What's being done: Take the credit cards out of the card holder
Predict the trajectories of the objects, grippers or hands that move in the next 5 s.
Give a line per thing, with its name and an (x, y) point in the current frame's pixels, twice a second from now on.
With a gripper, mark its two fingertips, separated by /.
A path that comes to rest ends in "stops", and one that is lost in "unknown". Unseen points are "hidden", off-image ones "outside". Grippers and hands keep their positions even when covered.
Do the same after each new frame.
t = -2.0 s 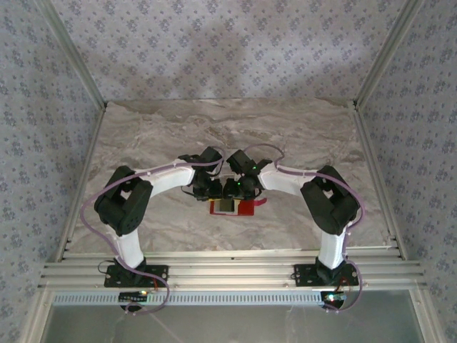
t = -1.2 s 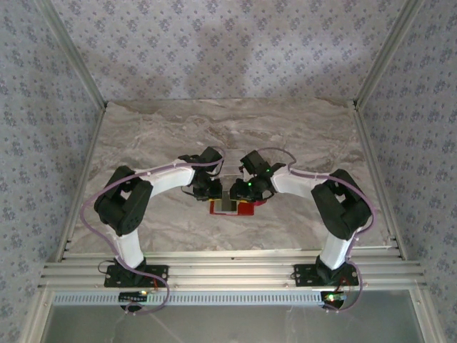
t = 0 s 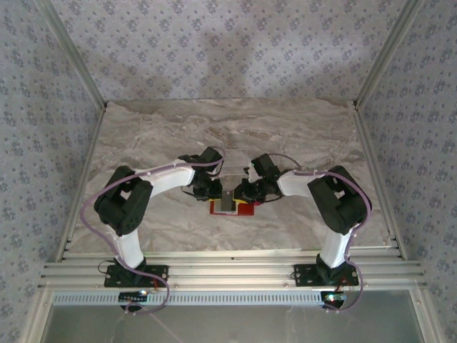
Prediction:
black credit card: (228, 201) (233, 200) (241, 196) (247, 189) (243, 175) (234, 156) (233, 159) (234, 163) stops
robot's left gripper: (214, 199)/(218, 199) (214, 199)/(218, 199) (213, 200)/(218, 199) (209, 193)/(216, 192) (194, 198)/(201, 196) (192, 201)/(198, 200) stops
robot's right gripper: (234, 198)/(235, 199) (240, 198)/(240, 198) (247, 193)/(247, 194) (250, 191)/(250, 190) (242, 164)/(242, 164) (234, 154)/(234, 153) (232, 156)/(232, 156) (233, 161)/(233, 161) (232, 164)/(232, 164) (232, 164)/(232, 163) (234, 160)/(234, 157)

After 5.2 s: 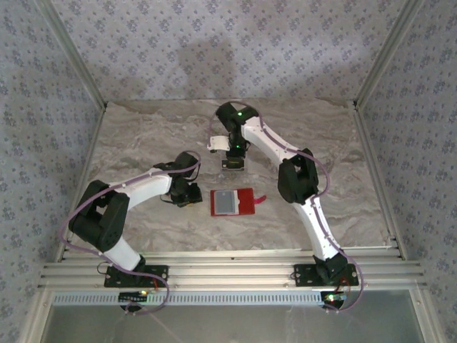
robot's left gripper: (191, 203)/(198, 201) (194, 198)/(201, 196) (199, 192)/(205, 191) (192, 190)/(197, 188) (184, 190)/(189, 188) (184, 191)/(190, 188) (184, 191)/(190, 189) (184, 191)/(190, 189) (186, 191)/(192, 188) (198, 188)/(204, 186) (209, 195)/(215, 194)
robot's right gripper: (234, 159)/(234, 155) (240, 150)/(242, 145) (243, 172)/(248, 171) (220, 190)/(228, 189) (208, 198)/(219, 197) (209, 198)/(220, 197) (218, 199)/(230, 197) (230, 200)/(243, 196) (239, 197)/(253, 193) (248, 205)/(261, 204) (247, 200)/(259, 200)

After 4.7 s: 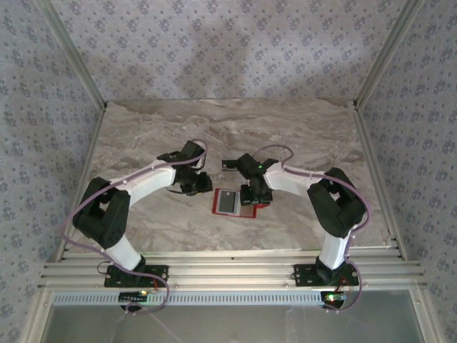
robot's left gripper: (203, 192)/(209, 190) (212, 196)/(217, 195) (214, 200)/(218, 199) (214, 201)/(217, 200) (214, 201)/(217, 200) (214, 201)/(217, 200) (214, 193)/(218, 193) (215, 196)/(219, 195) (215, 200)/(219, 199) stops
robot's right gripper: (247, 203)/(258, 203) (246, 197)/(258, 196) (231, 192)/(241, 193) (224, 195)/(234, 197) (225, 197)/(234, 199) (231, 198)/(240, 200) (231, 192)/(241, 194) (233, 194)/(242, 196) (232, 197)/(239, 199) (234, 199)/(239, 200) (234, 200)/(237, 202)

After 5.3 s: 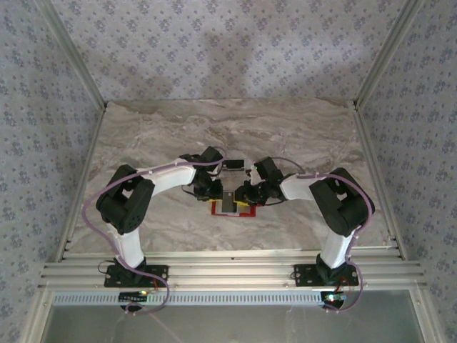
black credit card: (229, 202) (233, 202) (239, 199) (245, 187) (245, 172) (243, 164) (238, 157) (237, 161) (234, 164) (232, 166) (232, 166)
robot's left gripper: (215, 200)/(219, 199) (215, 200)/(219, 199) (214, 200)/(219, 199) (212, 198)/(217, 197) (203, 198)/(208, 197) (193, 203)/(198, 202) stops
robot's right gripper: (234, 200)/(236, 201) (238, 199)/(239, 200) (245, 198)/(246, 198) (249, 183)/(250, 182) (244, 168)/(244, 167) (239, 161)/(239, 161) (233, 158)/(233, 158) (234, 163)/(234, 163) (231, 167)/(231, 167) (230, 162)/(230, 158) (233, 154)/(236, 148)

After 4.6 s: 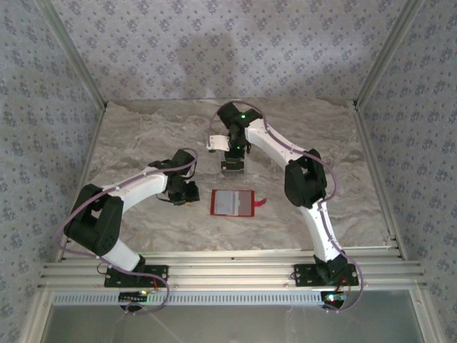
red card holder: (233, 203) (233, 203) (233, 203) (233, 203) (233, 203) (233, 203) (235, 203) (241, 204) stops
robot's left gripper: (190, 201)/(195, 200) (192, 200)/(197, 199) (194, 195)/(199, 193) (184, 188)/(189, 186) (173, 189)/(178, 187) (174, 191)/(179, 189) (174, 191)/(179, 189) (174, 191)/(179, 189) (181, 192)/(185, 190) (204, 201)/(207, 200) (219, 198)/(220, 198)
robot's right gripper: (230, 159)/(231, 155) (235, 155)/(238, 151) (242, 168)/(248, 169) (228, 183)/(234, 185) (212, 192)/(219, 194) (212, 196)/(218, 197) (214, 198)/(220, 199) (220, 199)/(227, 199) (221, 202)/(228, 202) (224, 204)/(231, 205) (231, 205)/(232, 205)

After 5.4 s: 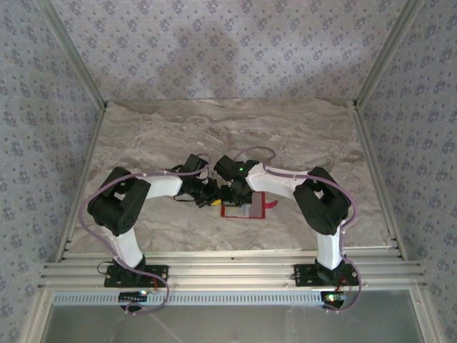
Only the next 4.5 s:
robot's left gripper: (223, 201)/(224, 200) (221, 202)/(222, 201) (219, 202)/(220, 201) (213, 203)/(216, 202) (212, 203)/(216, 201) (218, 203)/(222, 201) stops
robot's right gripper: (231, 205)/(232, 205) (232, 205)/(239, 205) (245, 204)/(254, 203) (259, 206)/(268, 207) (255, 207)/(262, 208) (251, 201)/(258, 202) (233, 197)/(238, 198) (230, 200)/(235, 201) (234, 201)/(239, 202) (230, 199)/(236, 199)

